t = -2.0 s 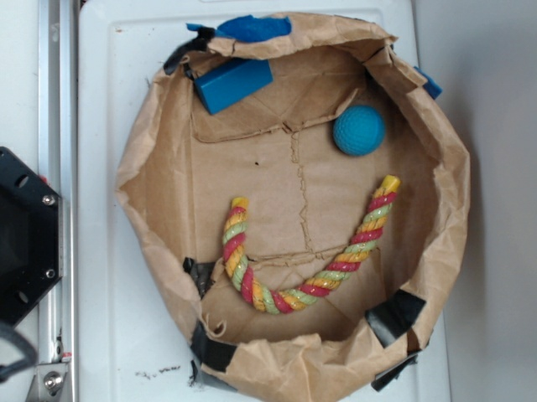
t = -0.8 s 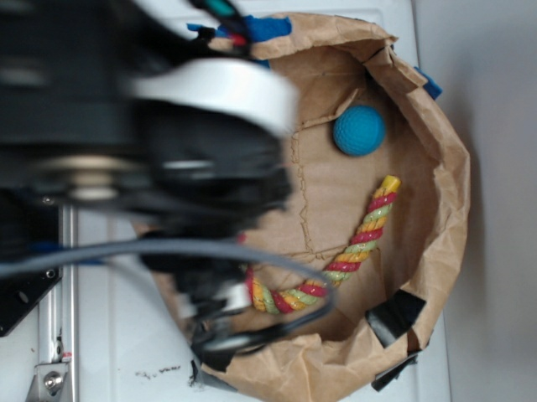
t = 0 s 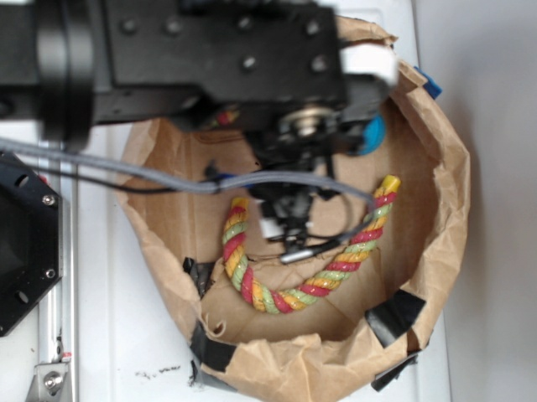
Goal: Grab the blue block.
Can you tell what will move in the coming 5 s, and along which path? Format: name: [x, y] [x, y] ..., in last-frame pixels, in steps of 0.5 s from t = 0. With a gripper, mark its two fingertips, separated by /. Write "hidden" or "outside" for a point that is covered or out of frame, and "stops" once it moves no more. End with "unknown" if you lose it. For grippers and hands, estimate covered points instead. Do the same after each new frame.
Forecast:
robot's right gripper: [267, 150]/[284, 234] [258, 149]/[273, 233] [256, 144]/[277, 226] [247, 143]/[281, 218] [225, 133]/[260, 208] [232, 122]/[262, 196] [229, 109]/[253, 182] [207, 107]/[237, 178] [204, 127]/[239, 196] [209, 106]/[244, 175] [210, 88]/[242, 158]

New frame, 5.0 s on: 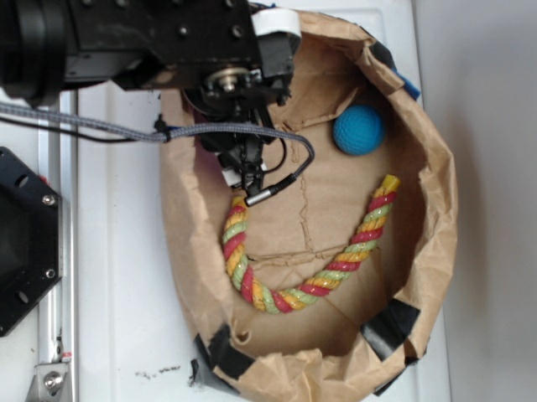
blue block: hidden hidden hidden [242, 97] hidden hidden hidden [246, 100] [250, 102] [252, 110] [248, 109]
robot's right gripper: [210, 88]/[242, 158] [219, 57]/[250, 129] [224, 66]/[252, 136] [242, 69]/[268, 136] [241, 70]/[265, 137] [225, 67]/[251, 136] [212, 49]/[243, 117] [223, 58]/[250, 125] [250, 73]/[271, 139] [247, 85]/[267, 151] [223, 66]/[245, 133]

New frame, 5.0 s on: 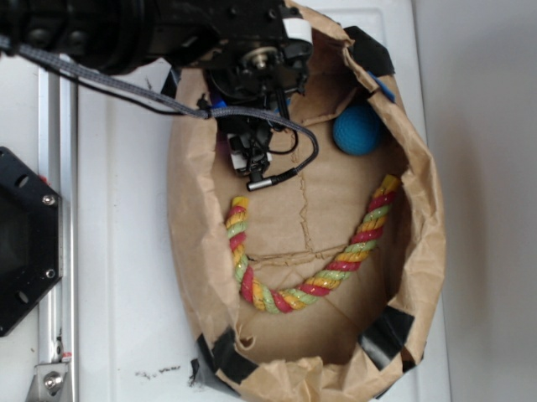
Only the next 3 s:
blue block: [248, 109] hidden [251, 115] [248, 120] [251, 203] [286, 254] [278, 203]
robot's right gripper: [223, 66]/[245, 133] [230, 64]/[255, 128] [234, 75]/[252, 126] [234, 75]/[252, 127] [249, 160]/[257, 222] [295, 213]/[294, 289] [273, 151]/[278, 233]

